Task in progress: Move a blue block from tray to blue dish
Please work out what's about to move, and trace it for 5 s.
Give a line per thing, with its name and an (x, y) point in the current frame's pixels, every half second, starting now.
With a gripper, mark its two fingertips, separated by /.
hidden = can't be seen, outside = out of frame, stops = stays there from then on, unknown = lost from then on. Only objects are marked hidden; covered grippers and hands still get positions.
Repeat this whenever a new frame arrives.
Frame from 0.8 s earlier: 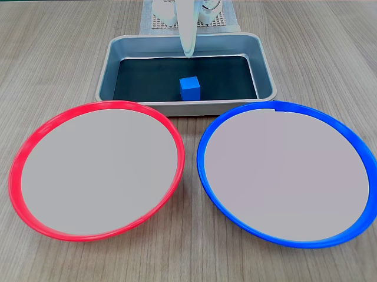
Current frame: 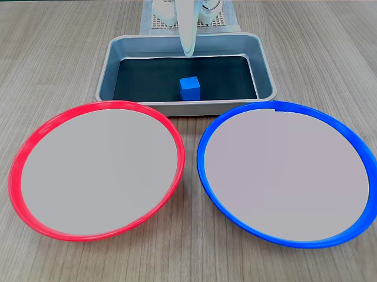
blue block: (190, 89) (190, 89) (190, 89) (190, 89) (190, 89) (190, 89) (190, 89) (188, 83) (206, 23) (260, 87) (285, 172)
white robot gripper: (188, 57)/(187, 52) (178, 48)/(179, 34) (167, 39)/(170, 17) (157, 30)/(161, 0) outside outside (174, 68)/(193, 98) (176, 83)/(184, 97) (195, 31)/(199, 37) (239, 97)/(255, 105) (253, 135)/(289, 183)

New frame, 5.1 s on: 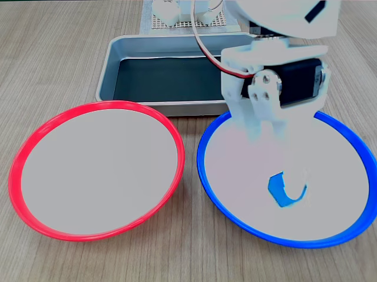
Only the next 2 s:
white robot gripper: (254, 140)/(294, 198) (250, 29)/(261, 35) (199, 29)/(201, 24) (190, 47)/(190, 41) (189, 57)/(188, 51)

